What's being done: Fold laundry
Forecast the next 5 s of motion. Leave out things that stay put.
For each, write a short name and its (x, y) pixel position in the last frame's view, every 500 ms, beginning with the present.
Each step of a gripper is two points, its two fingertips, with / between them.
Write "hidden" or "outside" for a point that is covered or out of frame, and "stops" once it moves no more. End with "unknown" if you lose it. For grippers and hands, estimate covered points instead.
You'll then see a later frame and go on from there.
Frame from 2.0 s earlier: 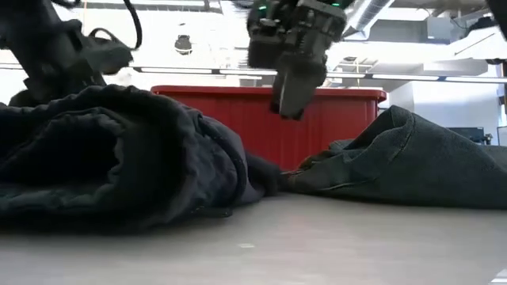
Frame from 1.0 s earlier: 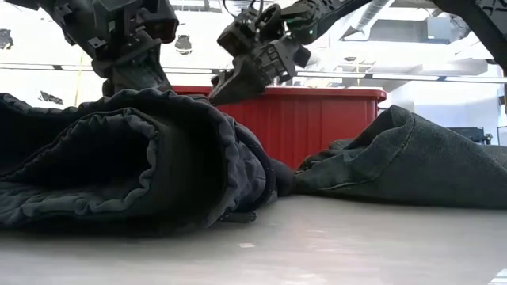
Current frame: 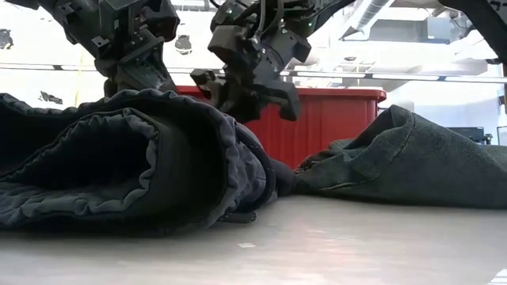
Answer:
dark gray shorts: (131, 161) (132, 157) (133, 154) (133, 153) (129, 155) (122, 158) (115, 160) (108, 162) (109, 163) (116, 165) (123, 166)
robot's left gripper: (181, 105)/(181, 105) (161, 75)/(161, 75) (164, 49)/(164, 49) (170, 44)/(170, 44) (177, 49)/(177, 49) (99, 92)/(99, 92) (68, 78)/(77, 76) (5, 45)/(25, 29) outside outside/(28, 133) (39, 161)/(69, 147)
robot's right gripper: (201, 139)/(198, 138) (184, 71)/(184, 71) (211, 107)/(203, 99) (202, 91)/(188, 83) (193, 84)/(193, 84) (152, 133)/(155, 130) (206, 99)/(207, 113) (247, 101)/(246, 116) (251, 93)/(249, 109) (250, 95)/(248, 110) (245, 89)/(244, 106)

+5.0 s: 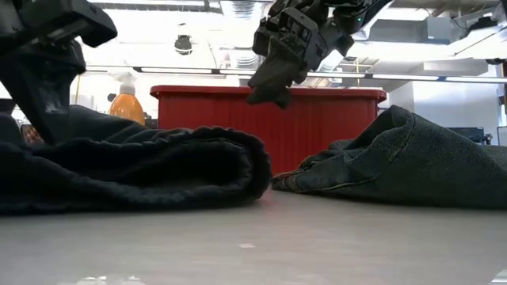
dark gray shorts: (123, 166) (125, 151) (120, 143) (87, 162) (99, 170) (106, 167) (111, 165) (112, 166) (132, 157) (151, 153) (151, 157)
robot's left gripper: (39, 161)/(69, 147) (130, 72)/(131, 71) outside outside outside outside outside outside outside outside outside
robot's right gripper: (245, 89)/(244, 106) (245, 88)/(243, 104) (247, 88)/(245, 105) (222, 82)/(217, 98) (179, 157)/(181, 168) (254, 123)/(248, 135) (250, 140)/(239, 150) (250, 177)/(240, 185) (265, 127)/(264, 128) (311, 130)/(310, 133) (291, 102)/(285, 118)

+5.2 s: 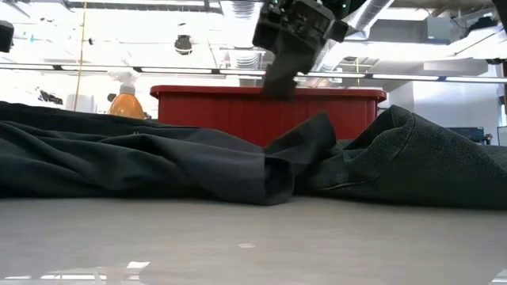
dark gray shorts: (151, 158) (151, 158) (152, 156) (159, 143) (157, 148) (153, 157) (159, 152) (168, 142) (165, 141) (149, 158) (148, 162)
robot's left gripper: outside outside outside outside outside (6, 107)/(6, 108) (6, 107)/(6, 108) (13, 94)/(13, 94) (60, 89)/(60, 89) (61, 110)/(60, 111) (75, 103)/(71, 112)
robot's right gripper: (260, 84)/(255, 99) (225, 148)/(223, 154) (191, 131)/(191, 138) (223, 75)/(223, 75) (260, 112)/(260, 113) (252, 132)/(252, 146) (241, 166)/(242, 174) (263, 90)/(263, 91) (268, 109)/(268, 109) (275, 167)/(277, 167) (277, 131)/(279, 132)

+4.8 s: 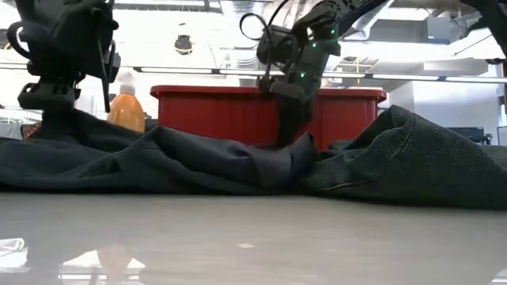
dark gray shorts: (147, 161) (149, 164) (151, 165) (151, 165) (151, 165) (162, 164) (194, 154) (265, 109) (242, 120) (200, 131) (186, 139)
robot's left gripper: (68, 106)/(65, 114) (85, 95)/(85, 103) (107, 113)/(105, 117) (101, 117)/(100, 121) (100, 118)/(100, 121) (101, 118)/(101, 121) (135, 140)/(141, 140) (187, 172)/(198, 164) (141, 81)/(148, 73) (100, 159)/(104, 159) (147, 178)/(148, 177)
robot's right gripper: (276, 150)/(277, 150) (296, 113)/(295, 116) (295, 138)/(288, 137) (298, 157)/(274, 149) (302, 165)/(278, 159) (272, 192)/(254, 185) (288, 112)/(287, 112) (310, 11)/(309, 12) (243, 40)/(242, 41) (192, 79)/(192, 80) (206, 96)/(205, 99)

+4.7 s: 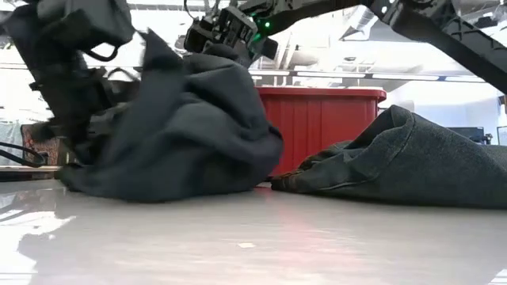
dark gray shorts: (184, 135) (187, 142) (191, 149) (194, 154) (194, 154) (194, 154) (194, 154) (191, 153) (182, 152) (164, 160) (137, 164)
robot's left gripper: (115, 180)/(117, 180) (144, 150)/(144, 150) (154, 56)/(154, 56) (175, 77)/(175, 77) (222, 39)/(222, 39) (257, 95)/(251, 90) (258, 122)/(255, 117) (247, 127)/(246, 126) (132, 74)/(132, 74) (46, 134)/(46, 134) (8, 136)/(8, 136)
robot's right gripper: (186, 90)/(186, 92) (203, 102)/(203, 105) (184, 136)/(188, 147) (206, 102)/(213, 121) (293, 80)/(291, 103) (339, 84)/(340, 113) (357, 85)/(354, 113) (352, 85)/(349, 113) (316, 55)/(312, 84) (233, 103)/(237, 125) (230, 177)/(234, 180)

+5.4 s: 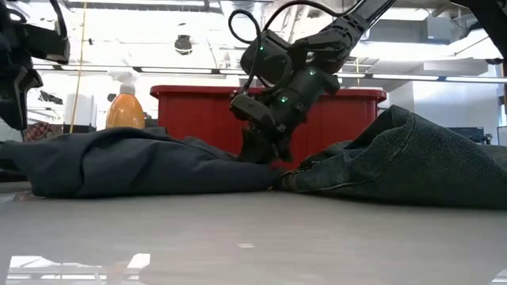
dark gray shorts: (131, 165) (136, 165) (139, 165) (132, 167) (147, 161) (277, 127) (385, 112) (417, 123) (420, 127) stops
robot's left gripper: (23, 124)/(19, 123) (119, 81)/(120, 72) (123, 141)/(127, 136) (119, 148)/(122, 143) (125, 138)/(131, 133) (144, 93)/(151, 87) (146, 102)/(155, 97) (159, 104)/(168, 98) (161, 103)/(169, 97) (187, 86)/(194, 75) (196, 104)/(204, 90)
robot's right gripper: (230, 183)/(231, 184) (223, 102)/(225, 107) (217, 127)/(232, 143) (198, 178)/(219, 193) (203, 153)/(205, 156) (295, 69)/(297, 72) (423, 82)/(426, 84) (473, 130)/(483, 135) (487, 82)/(504, 88) (348, 18)/(358, 29) (285, 92)/(294, 96)

